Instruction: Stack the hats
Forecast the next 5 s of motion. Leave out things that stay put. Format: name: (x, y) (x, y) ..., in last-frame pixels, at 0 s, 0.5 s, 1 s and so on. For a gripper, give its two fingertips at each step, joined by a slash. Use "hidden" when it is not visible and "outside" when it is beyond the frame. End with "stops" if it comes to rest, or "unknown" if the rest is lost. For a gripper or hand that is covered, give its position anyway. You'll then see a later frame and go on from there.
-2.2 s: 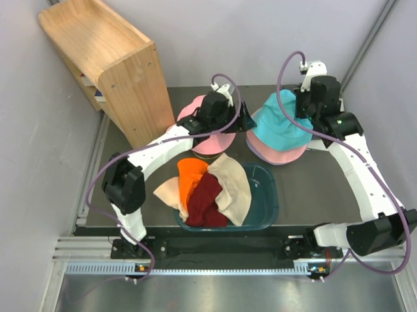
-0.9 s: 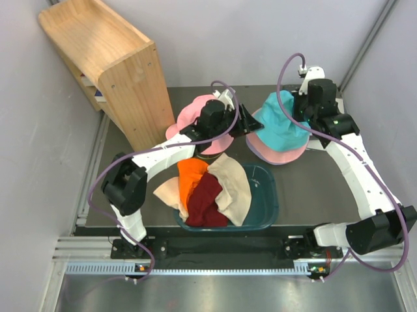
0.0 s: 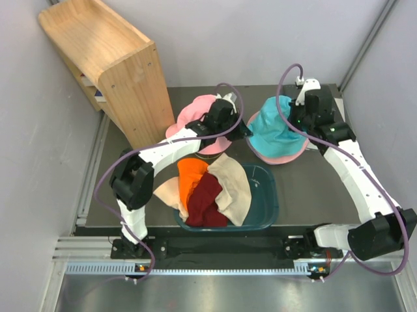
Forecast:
robot's left gripper: (251, 134)/(251, 134) (250, 124)/(250, 124) (248, 122)/(248, 122) (247, 123)/(247, 123) (247, 122)/(247, 122) (248, 124)/(248, 124) (255, 119)/(255, 119) (244, 113)/(260, 112) (236, 106)/(255, 104) (250, 117)/(269, 118) (244, 140)/(262, 140)
robot's right gripper: (290, 119)/(290, 119) (310, 107)/(327, 112) (300, 120)/(310, 128) (300, 124)/(308, 132) (300, 128)/(301, 130) (304, 137)/(304, 137) (304, 143)/(304, 143) (302, 148)/(314, 157) (313, 129)/(321, 138) (307, 119)/(312, 127) (308, 118)/(315, 124)

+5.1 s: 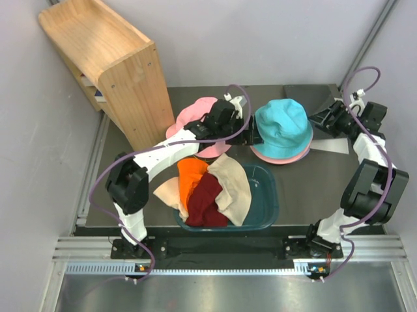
robot's left gripper: (245, 141)/(262, 141) (246, 144)/(263, 143) (250, 143)/(264, 142) (251, 147)/(265, 145) (253, 146)/(260, 145) (255, 143)/(255, 143) (250, 135)/(250, 135) stops
robot's right gripper: (308, 118)/(315, 125) (302, 120)/(309, 126) (301, 119)/(308, 125) (300, 119)/(308, 126) (300, 118)/(309, 125) (300, 117)/(309, 124) (305, 103)/(314, 109) (296, 114)/(302, 119) (295, 115)/(300, 119) (297, 120)/(297, 120) (300, 127)/(300, 127)

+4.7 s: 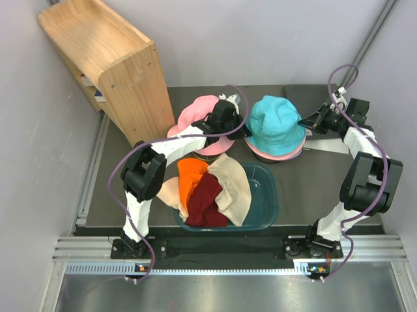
beige bucket hat: (232, 189) (232, 189) (232, 189) (232, 189) (232, 189) (236, 189) (236, 186) (235, 173) (232, 153) (230, 148) (232, 141)
robot's left gripper: (250, 135)/(250, 135) (252, 134)/(252, 134) (241, 135)/(256, 135) (218, 148)/(236, 152) (204, 166)/(223, 172) (212, 165)/(223, 170) (218, 164)/(218, 164) (223, 150)/(223, 150) (218, 141)/(218, 141) (214, 136)/(214, 136) (212, 134)/(212, 134)
robot's right gripper: (299, 123)/(299, 123) (301, 128)/(301, 128) (309, 123)/(322, 133) (332, 112)/(345, 126) (333, 110)/(347, 124) (332, 113)/(345, 126) (340, 95)/(354, 108) (301, 79)/(315, 80) (248, 121)/(256, 115) (243, 139)/(252, 132) (239, 141)/(241, 140)

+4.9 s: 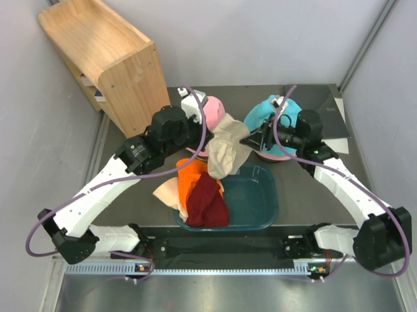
beige bucket hat: (229, 146) (242, 126) (255, 106) (251, 97) (248, 87) (244, 80) (243, 89) (255, 95) (268, 104) (275, 115) (278, 123)
robot's left gripper: (213, 135)/(213, 135) (210, 118)/(210, 118) (206, 106)/(232, 111) (199, 102)/(225, 106) (198, 104)/(224, 107) (197, 109)/(223, 111) (196, 109)/(222, 111) (193, 110)/(218, 111) (192, 111)/(217, 112) (194, 111)/(219, 113) (203, 113)/(227, 115)
robot's right gripper: (240, 140)/(244, 136) (243, 130)/(243, 130) (270, 104)/(270, 104) (262, 95)/(262, 95) (252, 71)/(252, 71) (246, 58)/(246, 58) (245, 63)/(245, 63) (271, 82)/(271, 82) (286, 107)/(286, 107) (294, 128)/(294, 128) (298, 137)/(298, 137)

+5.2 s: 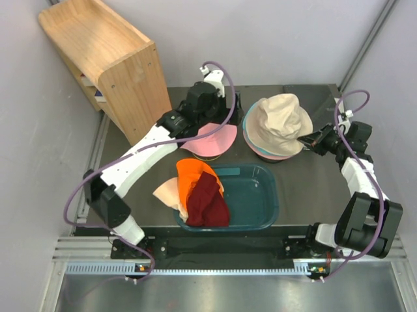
turquoise bucket hat: (276, 126) (279, 124) (282, 118) (283, 117) (284, 113) (285, 107) (285, 106) (284, 107) (283, 108) (278, 115) (272, 123)
beige bucket hat: (278, 125) (285, 122) (287, 115) (287, 113) (288, 109) (289, 104) (289, 102) (287, 103) (285, 104) (280, 111) (274, 120)
salmon pink hat with only its brim showing: (274, 131) (278, 127) (280, 122) (281, 120) (282, 116) (283, 111) (283, 109) (283, 110) (282, 111) (277, 118) (271, 127)
robot's left gripper: (220, 110)/(243, 113) (233, 96)/(250, 94) (250, 105)/(262, 103) (254, 108)/(264, 105) (252, 110)/(265, 107) (251, 119)/(267, 117) (257, 113)/(270, 112) (253, 98)/(267, 95) (255, 89)/(270, 86) (251, 90)/(267, 87) (244, 84)/(260, 81)
robot's right gripper: (299, 139)/(299, 139) (307, 128)/(307, 128) (310, 117)/(310, 117) (310, 116)/(310, 116) (310, 114)/(310, 114) (310, 105)/(310, 105) (308, 105)/(308, 106) (318, 98)/(322, 106) (312, 74)/(318, 81) (289, 93)/(296, 99) (296, 104)/(303, 111)

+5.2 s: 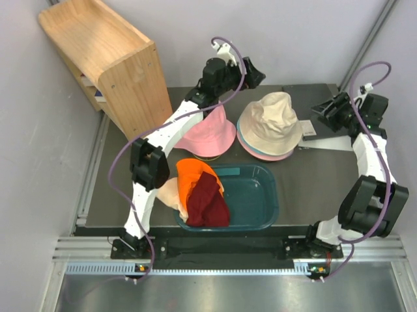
beige bucket hat: (271, 124) (271, 124) (271, 125) (271, 127) (272, 126) (274, 126) (280, 124) stops
robot's left gripper: (247, 78)/(264, 76) (266, 103)/(286, 111) (261, 105)/(281, 113) (253, 112)/(274, 119) (231, 113)/(253, 116) (239, 119)/(259, 122) (246, 118)/(266, 122) (246, 107)/(267, 113) (216, 139)/(238, 149) (202, 187)/(225, 193) (203, 192)/(205, 192)
robot's right gripper: (310, 109)/(316, 117) (299, 122)/(301, 131) (298, 123)/(299, 127) (297, 133)/(297, 133) (299, 134)/(299, 134) (300, 132)/(300, 132) (308, 130)/(308, 130) (318, 120)/(323, 130) (335, 86)/(343, 96) (329, 74)/(338, 84) (328, 70)/(336, 79)

